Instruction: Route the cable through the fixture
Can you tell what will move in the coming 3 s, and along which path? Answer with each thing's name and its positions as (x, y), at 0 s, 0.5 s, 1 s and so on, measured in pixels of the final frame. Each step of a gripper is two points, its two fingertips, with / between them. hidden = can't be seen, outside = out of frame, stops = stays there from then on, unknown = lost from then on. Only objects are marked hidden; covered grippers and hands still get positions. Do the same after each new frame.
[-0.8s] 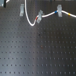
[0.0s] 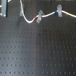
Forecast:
robot gripper: outside (18, 1)/(18, 0) outside outside (23, 4)/(23, 3) (19, 5)/(20, 3) (18, 7)/(19, 5)

